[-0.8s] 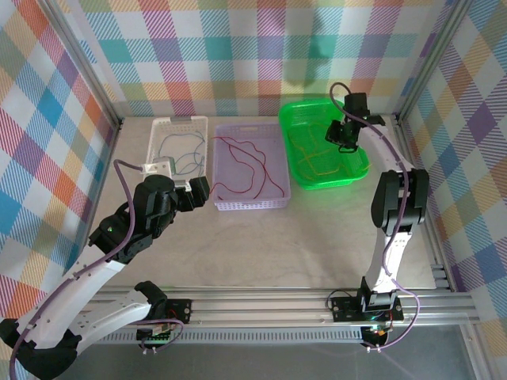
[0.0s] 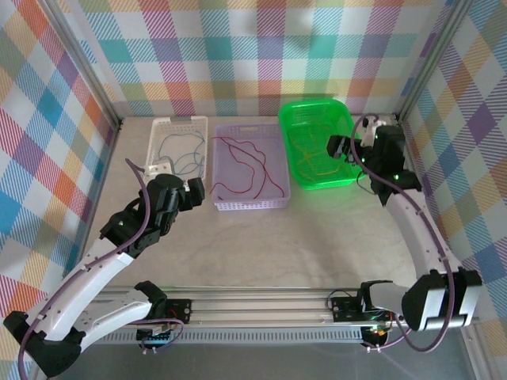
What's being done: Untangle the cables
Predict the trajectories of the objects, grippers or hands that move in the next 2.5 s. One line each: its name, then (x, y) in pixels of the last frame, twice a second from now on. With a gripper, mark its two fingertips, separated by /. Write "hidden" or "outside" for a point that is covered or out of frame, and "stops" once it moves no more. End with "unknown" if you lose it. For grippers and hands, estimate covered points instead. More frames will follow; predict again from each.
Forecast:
robot's left gripper: (160, 187)/(193, 181) (147, 202)/(180, 195) (142, 201)/(174, 193) (143, 198)/(171, 191) (155, 196)/(182, 191) (156, 190)/(182, 185)
robot's right gripper: (334, 139)/(362, 144) (339, 182)/(367, 185) (335, 188)/(361, 189) (336, 185)/(362, 185) stops

